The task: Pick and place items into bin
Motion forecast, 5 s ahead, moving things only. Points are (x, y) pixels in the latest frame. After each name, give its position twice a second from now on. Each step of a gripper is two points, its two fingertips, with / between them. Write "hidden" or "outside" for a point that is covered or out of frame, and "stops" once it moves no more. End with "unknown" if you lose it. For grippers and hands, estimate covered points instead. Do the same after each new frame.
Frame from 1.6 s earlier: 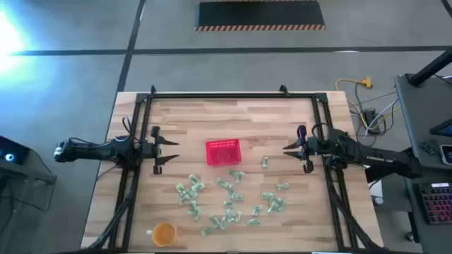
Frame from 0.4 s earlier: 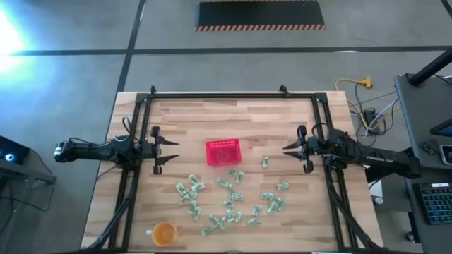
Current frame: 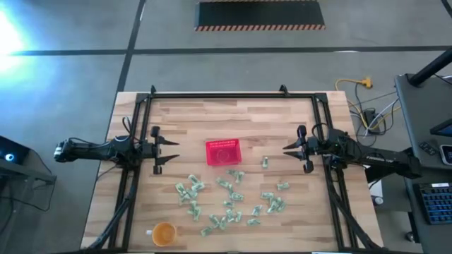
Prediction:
robot's left gripper: (180, 146)/(180, 155) (180, 146)/(180, 155) (180, 146)/(180, 155) (180, 146)/(180, 155) (179, 146)/(179, 155) (179, 146)/(179, 154) (175, 136)/(175, 145) (171, 133)/(173, 143) (175, 135)/(176, 144) stops
robot's right gripper: (283, 152)/(283, 149) (283, 152)/(283, 149) (283, 152)/(283, 149) (283, 152)/(283, 149) (285, 149)/(284, 146) (287, 147)/(287, 144) (296, 141)/(295, 138) (278, 143)/(278, 140) (269, 157)/(270, 151) (266, 164)/(266, 158) (264, 161)/(264, 160)

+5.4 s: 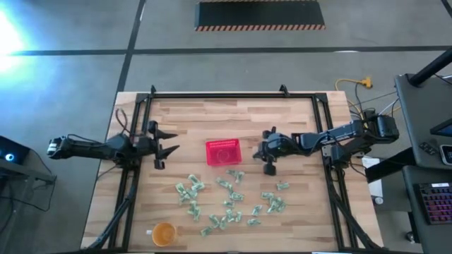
small green banknote: (255, 156) (241, 150) (232, 148) stops
small green banknote: (194, 179) (194, 179) (194, 179) (194, 179) (194, 179) (194, 179) hidden (218, 153) (220, 152) stops
robot's left gripper: (180, 138)/(181, 147) (189, 148)/(189, 157) (198, 162)/(196, 171) (196, 167)/(194, 175) (195, 172)/(193, 180) (196, 176)/(196, 176) (208, 160)/(208, 160) (215, 149)/(215, 149) (219, 147)/(219, 153) (216, 141)/(217, 151) (205, 144)/(206, 154)
robot's right gripper: (252, 156)/(252, 156) (241, 148)/(241, 148) (232, 147)/(232, 147) (231, 149)/(231, 144) (233, 151)/(233, 145) (243, 154)/(242, 149) (257, 170)/(256, 167) (270, 180)/(270, 177) (278, 188)/(278, 183) (280, 189)/(281, 183) (268, 178)/(268, 178)

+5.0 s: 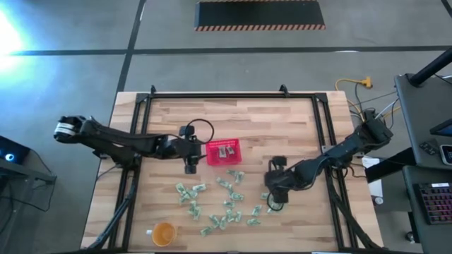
small green banknote: (199, 188) (199, 188) (199, 188) (199, 188) (199, 187) (202, 179) (217, 150) stops
robot's left gripper: (205, 144)/(206, 154) (200, 167)/(198, 176) (198, 182)/(196, 192) (199, 184)/(198, 192) (199, 184)/(199, 184) (205, 176)/(205, 176) (214, 149)/(214, 149) (216, 146)/(217, 153) stops
robot's right gripper: (268, 178)/(268, 178) (237, 158)/(237, 158) (228, 150)/(228, 150) (228, 152)/(228, 147) (242, 166)/(240, 160) (245, 180)/(244, 176) (242, 182)/(240, 177) (241, 181)/(239, 177) (241, 180)/(240, 176) (243, 178)/(243, 178) (237, 175)/(237, 175)

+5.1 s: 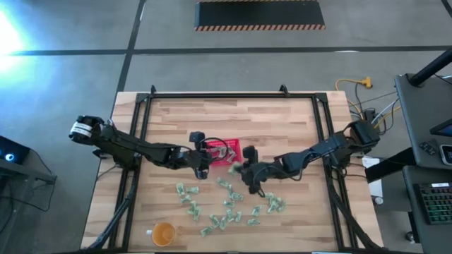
small green banknote: (234, 167) (231, 148) (227, 153) stops
small green banknote: (192, 190) (192, 190) (192, 190) (192, 190) (192, 190) (192, 191) hidden (220, 151) (222, 152) (221, 153) (220, 155)
robot's left gripper: (215, 147)/(216, 156) (211, 174)/(209, 183) (196, 182)/(195, 191) (195, 185)/(194, 194) (195, 186)/(193, 193) (197, 186)/(197, 186) (215, 158)/(215, 158) (218, 147)/(218, 147) (218, 143)/(218, 151) stops
robot's right gripper: (235, 166)/(235, 166) (233, 148)/(233, 148) (230, 151)/(230, 149) (230, 151)/(230, 148) (231, 152)/(231, 149) (234, 156)/(234, 153) (245, 174)/(245, 171) (251, 179)/(250, 176) (263, 195)/(262, 190) stops

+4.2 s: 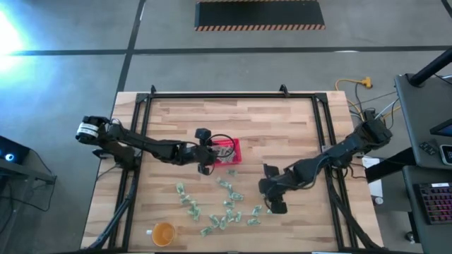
small green banknote: hidden hidden hidden (244, 167) (230, 153) stops
robot's left gripper: (218, 143)/(218, 151) (218, 144)/(218, 152) (218, 146)/(218, 154) (205, 156)/(204, 165) (189, 176)/(188, 185) (180, 180)/(179, 189) (179, 181)/(178, 189) (178, 185)/(178, 186) (184, 182)/(184, 182) (197, 165)/(197, 165) (212, 144)/(212, 144)
robot's right gripper: (264, 198)/(263, 193) (264, 196)/(264, 191) (262, 191)/(262, 191) (242, 163)/(242, 163) (228, 148)/(228, 148) (228, 147)/(228, 144) (229, 153)/(228, 147) (235, 158)/(234, 154) (241, 166)/(240, 162) (246, 173)/(245, 170) (254, 182)/(254, 180)

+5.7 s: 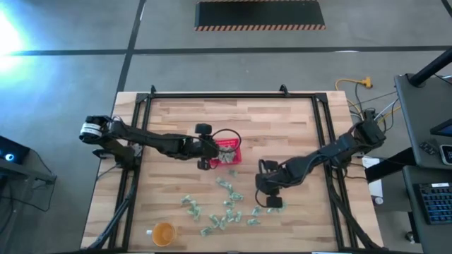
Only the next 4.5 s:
small green banknote: (273, 207) (273, 207) (273, 207) (272, 207) (272, 206) (270, 204) (256, 183) (238, 157) (230, 150) (228, 152)
robot's left gripper: (216, 140)/(216, 146) (216, 140)/(215, 147) (216, 140)/(215, 147) (215, 140)/(216, 147) (215, 140)/(216, 147) (215, 140)/(216, 147) (210, 142)/(210, 149) (203, 160)/(202, 168) (199, 170)/(199, 177) (195, 184)/(193, 191)
robot's right gripper: (264, 191)/(264, 188) (270, 201)/(270, 198) (273, 204)/(272, 201) (274, 208)/(274, 202) (274, 205)/(274, 200) (271, 200)/(271, 200) (257, 183)/(257, 183) (240, 154)/(240, 154) (229, 147)/(229, 146) (229, 150)/(229, 144)

